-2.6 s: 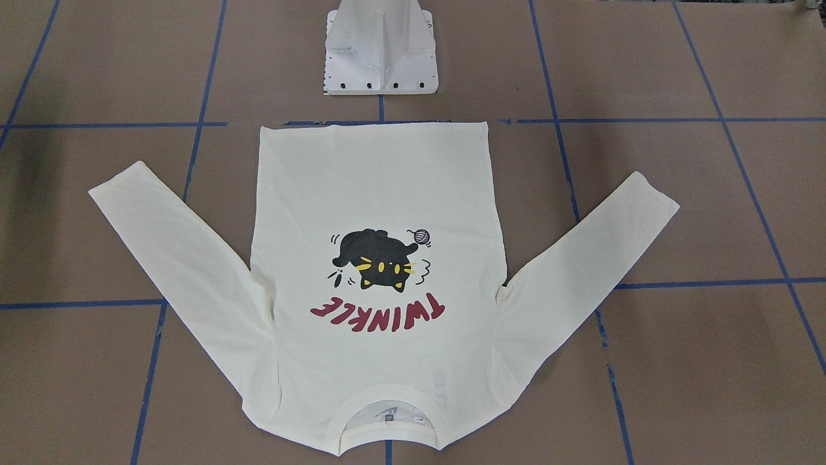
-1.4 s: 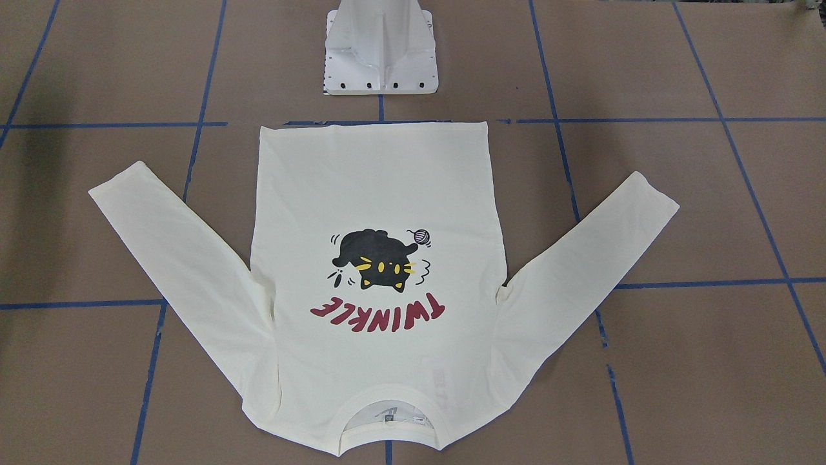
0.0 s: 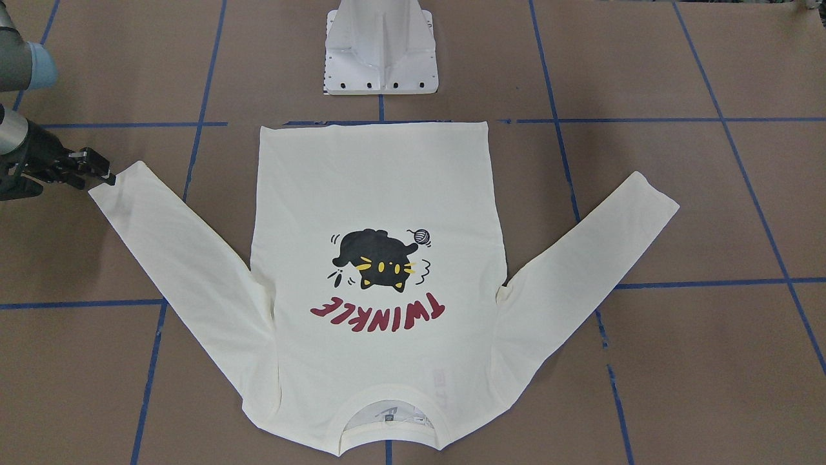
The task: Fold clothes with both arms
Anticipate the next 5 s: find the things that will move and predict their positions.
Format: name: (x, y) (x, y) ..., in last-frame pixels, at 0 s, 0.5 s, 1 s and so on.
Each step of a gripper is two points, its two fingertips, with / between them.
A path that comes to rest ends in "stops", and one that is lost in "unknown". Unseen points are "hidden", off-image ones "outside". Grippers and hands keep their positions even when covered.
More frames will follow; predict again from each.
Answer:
cream long-sleeve shirt with cat print: (379, 287) (379, 287) (379, 287) (384, 287) (394, 289) (401, 289) (406, 288) stops
robot's left gripper: outside outside outside outside outside outside outside (805, 194)/(760, 183) (717, 208)/(677, 209) (690, 210)/(660, 214) (676, 208)/(657, 211)
robot's right gripper: (115, 183)/(86, 187) (110, 188)/(83, 191) (101, 191)/(98, 191) (122, 188)/(121, 188) (230, 218)/(229, 218) (407, 238)/(406, 238) (505, 232)/(504, 232) (554, 224)/(520, 225) (506, 231)/(453, 229) (404, 237)/(356, 235) (398, 237)/(350, 235)

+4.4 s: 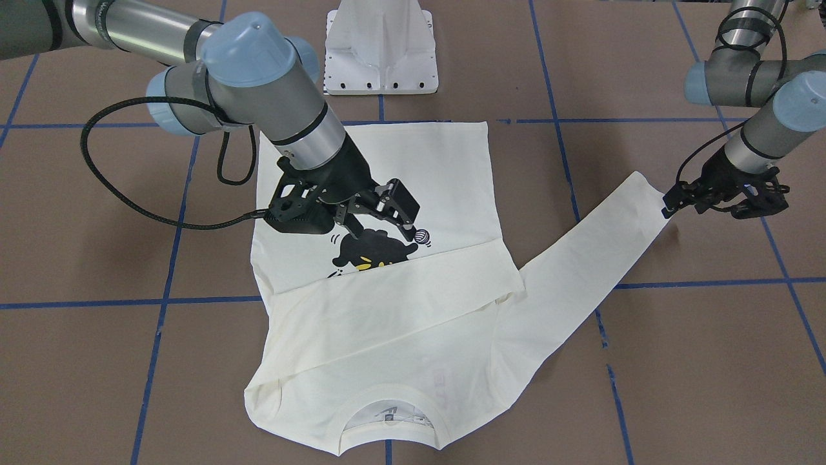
cream long-sleeve shirt with cat print: (410, 287) (410, 287) (410, 287) (410, 287) (409, 287) (401, 288) (389, 289) (381, 288) stops
robot's left gripper: (697, 211)/(664, 215) (678, 208)/(655, 211) (679, 205)/(662, 208) (679, 204)/(664, 207) (665, 204)/(664, 204) (611, 198)/(611, 198) (460, 204)/(459, 204) (316, 184)/(315, 184) (263, 214)/(260, 214) (335, 177)/(301, 178) (404, 143)/(359, 138)
robot's right gripper: (412, 238)/(364, 236) (398, 237)/(350, 235) (399, 237)/(351, 235) (399, 237)/(351, 235) (398, 237)/(351, 235) (347, 234)/(300, 234) (225, 222)/(180, 226) (126, 185)/(84, 194) (105, 169)/(63, 179) (130, 163)/(90, 170) (205, 140)/(167, 144)

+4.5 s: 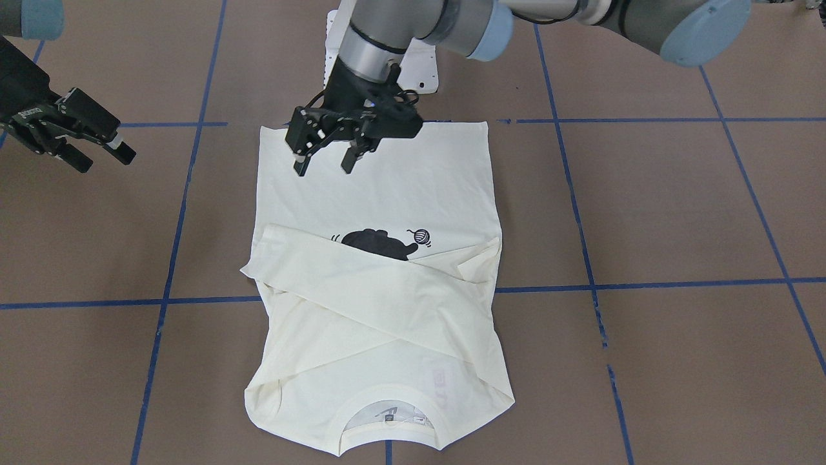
robot's left gripper: (342, 172)/(305, 173) (408, 143)/(363, 138) (465, 134)/(424, 128) (479, 134)/(438, 128) (480, 135)/(439, 129) (481, 137)/(441, 133) (483, 125)/(450, 131) (494, 113)/(465, 123) (494, 116)/(468, 126) stops
robot's right gripper: (132, 161)/(92, 169) (212, 139)/(174, 143) (277, 134)/(243, 131) (287, 130)/(257, 125) (278, 136)/(266, 133) (268, 137)/(267, 137) (276, 126)/(275, 126) stops

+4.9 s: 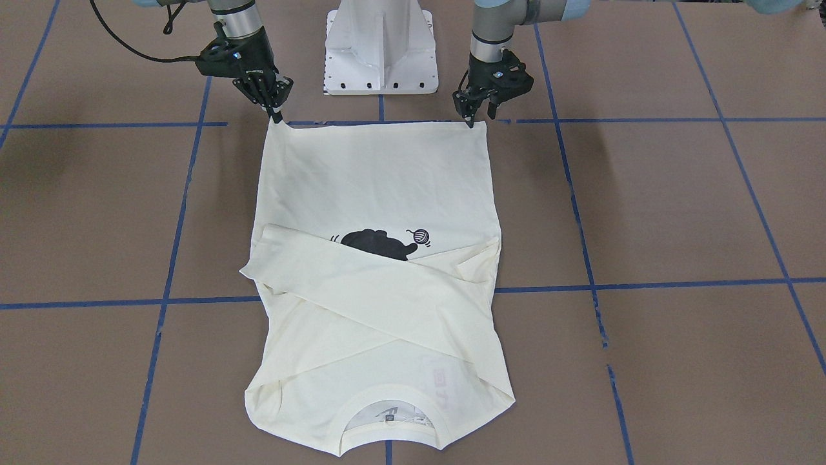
cream long-sleeve shirt with cat print: (378, 287) (378, 287) (378, 287) (378, 282) (377, 261) (377, 263) (378, 299) (379, 305) (379, 312) stops
robot's left gripper: (490, 120)/(470, 128) (491, 122)/(472, 130) (481, 125)/(477, 126) (474, 111)/(474, 111) (470, 72)/(470, 72) (478, 118)/(478, 118) (503, 209)/(502, 210) (527, 289)/(527, 289) (532, 329)/(531, 329) (529, 334)/(526, 335) (516, 299)/(496, 305)
robot's right gripper: (279, 123)/(278, 123) (279, 123)/(278, 123) (279, 123)/(278, 123) (281, 115)/(280, 115) (276, 84)/(275, 84) (266, 129)/(265, 129) (250, 241)/(249, 240) (247, 325)/(246, 324) (242, 367)/(241, 367) (254, 373)/(241, 370) (272, 312)/(239, 306)

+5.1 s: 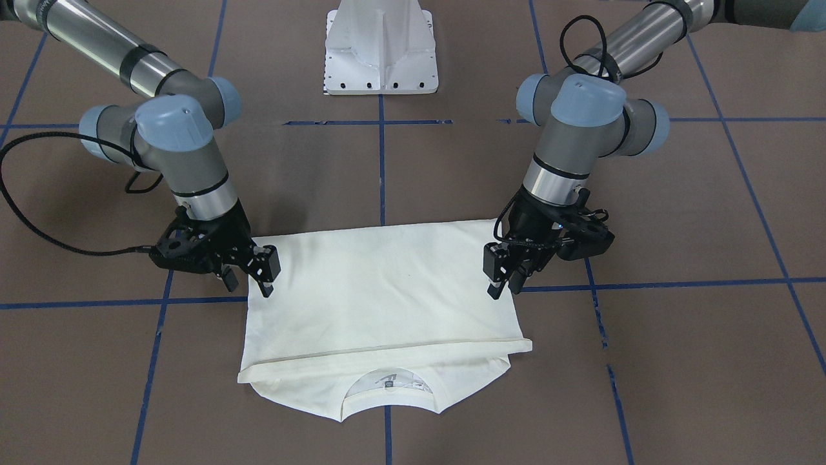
cream long-sleeve shirt with cat print: (379, 314) (379, 314) (379, 314) (374, 308) (366, 302) (333, 250) (296, 191) stops
robot's left gripper: (512, 291)/(493, 296) (508, 278)/(489, 281) (511, 279)/(492, 283) (512, 279)/(492, 283) (511, 278)/(491, 282) (493, 256)/(474, 260) (465, 212)/(445, 214) (439, 177)/(418, 181) (436, 171)/(416, 178) (435, 177)/(418, 184) (436, 188)/(422, 194)
robot's right gripper: (269, 295)/(236, 290) (263, 257)/(234, 248) (267, 254)/(243, 246) (259, 249)/(249, 245) (249, 227)/(249, 226) (241, 109)/(241, 109) (269, 56)/(262, 56) (280, 71)/(250, 73) (267, 148)/(236, 146) (264, 159)/(234, 155) (262, 161)/(232, 157)

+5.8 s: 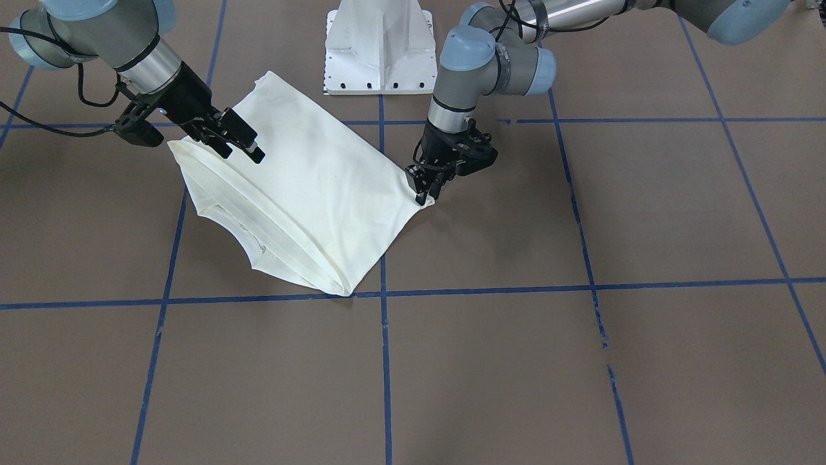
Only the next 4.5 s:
cream long-sleeve shirt with cat print: (294, 189) (298, 192) (349, 223) (372, 268) (378, 282) stops
robot's left gripper: (433, 199)/(420, 204) (428, 206)/(427, 206) (475, 252)/(473, 253) (465, 353)/(463, 354) (475, 340)/(455, 345) (501, 271)/(480, 271) stops
robot's right gripper: (261, 161)/(232, 157) (262, 160)/(232, 157) (266, 159)/(236, 155) (271, 158)/(240, 155) (311, 174)/(277, 169) (352, 176)/(310, 175) (345, 175)/(302, 175) (292, 182)/(247, 183) (313, 165)/(269, 161) (347, 170)/(316, 159)

